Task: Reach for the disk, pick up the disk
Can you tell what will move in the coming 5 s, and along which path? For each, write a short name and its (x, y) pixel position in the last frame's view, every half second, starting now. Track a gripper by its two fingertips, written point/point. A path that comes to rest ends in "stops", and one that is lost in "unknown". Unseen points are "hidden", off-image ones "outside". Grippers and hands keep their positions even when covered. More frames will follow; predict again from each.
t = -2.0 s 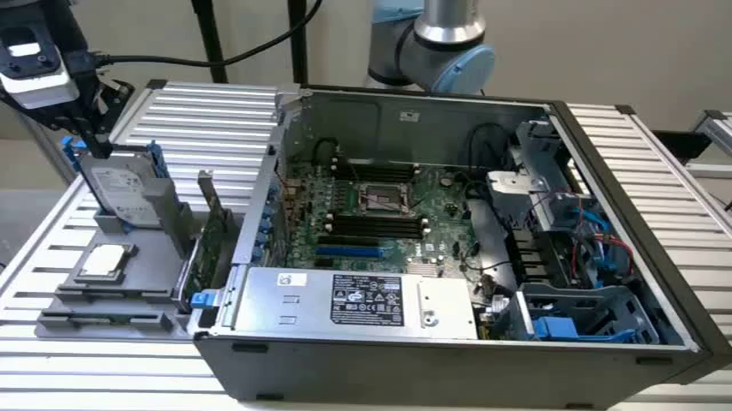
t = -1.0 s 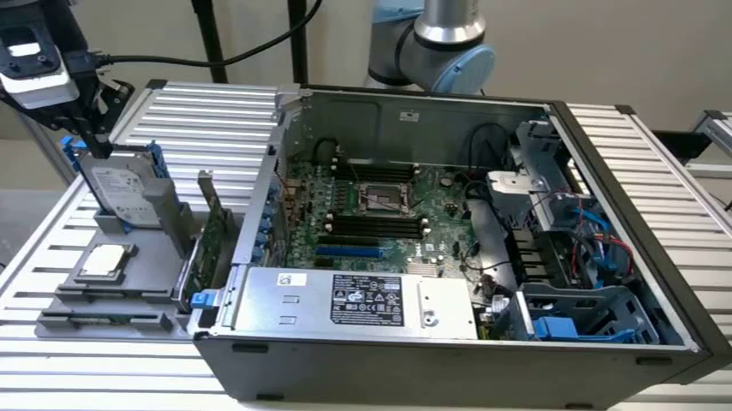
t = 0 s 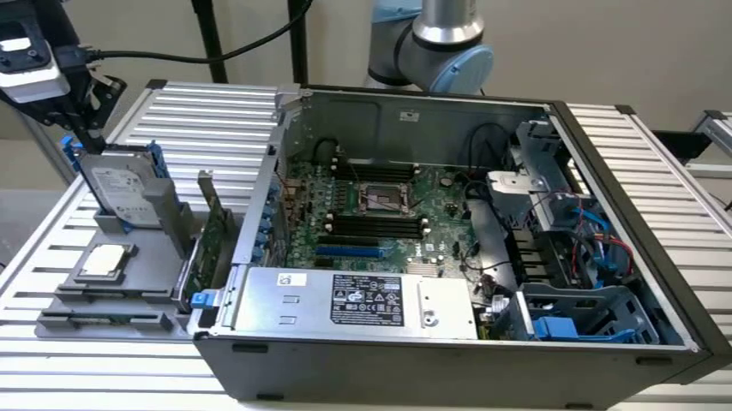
black robot gripper: (94, 153)/(101, 151) (86, 146)/(92, 143) (81, 142)/(88, 139) stops

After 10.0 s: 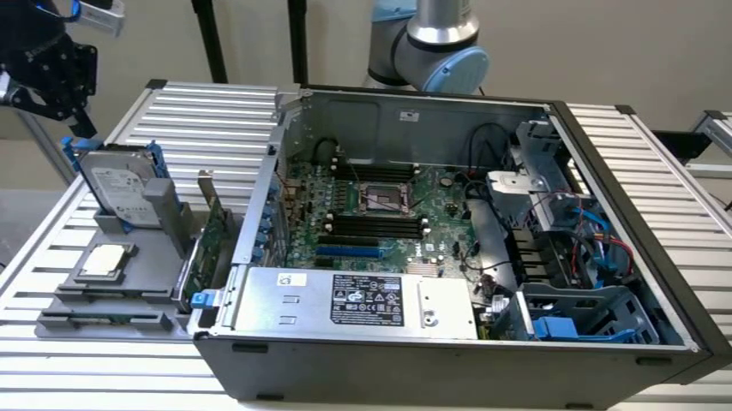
black robot gripper: (85, 139)/(93, 135) (84, 139)/(91, 135) (83, 139)/(90, 135) (82, 139)/(89, 135) (82, 139)/(89, 135) (81, 141)/(89, 135) (77, 144)/(89, 132) (73, 148)/(92, 128) (73, 153)/(94, 129) (75, 158)/(96, 135) (80, 163)/(100, 140)

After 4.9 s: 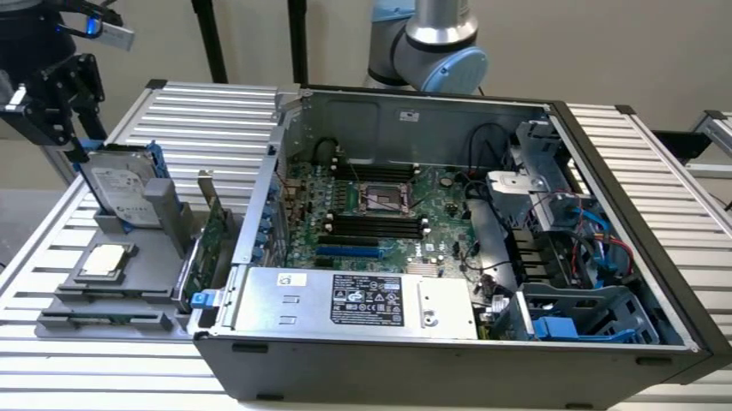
black robot gripper: (79, 162)/(99, 139) (83, 168)/(102, 144) (86, 172)/(104, 148) (88, 176)/(106, 152) (88, 176)/(106, 152) (88, 176)/(106, 152) (89, 176)/(106, 153) (90, 175)/(104, 155) (91, 174)/(103, 158) stops

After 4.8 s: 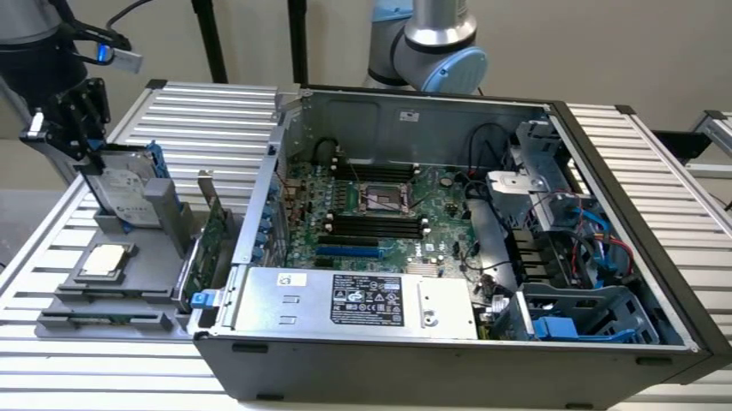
hard disk in blue caddy: (130, 188) (130, 188) (130, 188) (130, 188) (130, 188) (130, 188) (130, 187) (131, 187) (131, 184) (128, 178) (126, 172)
black robot gripper: (93, 174)/(101, 162) (93, 174)/(101, 162) (93, 174)/(101, 162) (93, 174)/(101, 162) (93, 174)/(101, 162) (93, 174)/(101, 162) (93, 174)/(101, 162) (93, 174)/(101, 162) (92, 171)/(99, 160) (89, 165)/(96, 153) (86, 158)/(93, 147)

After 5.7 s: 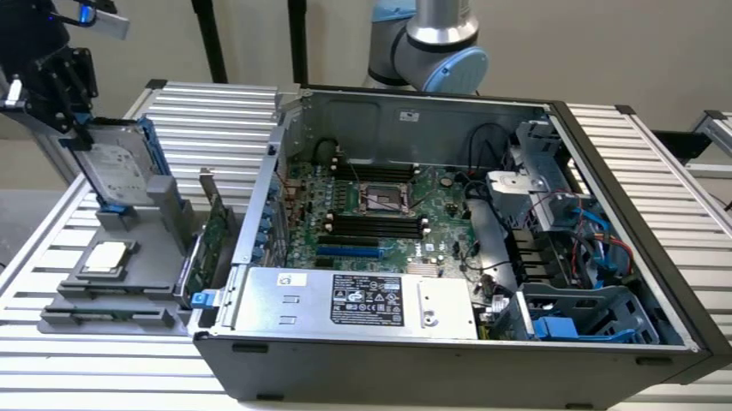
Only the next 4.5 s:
hard disk in blue caddy: (122, 164) (120, 150) (118, 136) (122, 122) (132, 106) (142, 90) (156, 76) (172, 64) (188, 51) (206, 55)
black robot gripper: (81, 150)/(89, 138) (77, 134)/(85, 123) (73, 119)/(81, 108) (77, 103)/(84, 92) (87, 85)/(94, 75) (98, 67)/(105, 57) (112, 50)/(119, 40) (128, 35)/(134, 25) (144, 19)/(150, 10) (162, 23)/(168, 14)

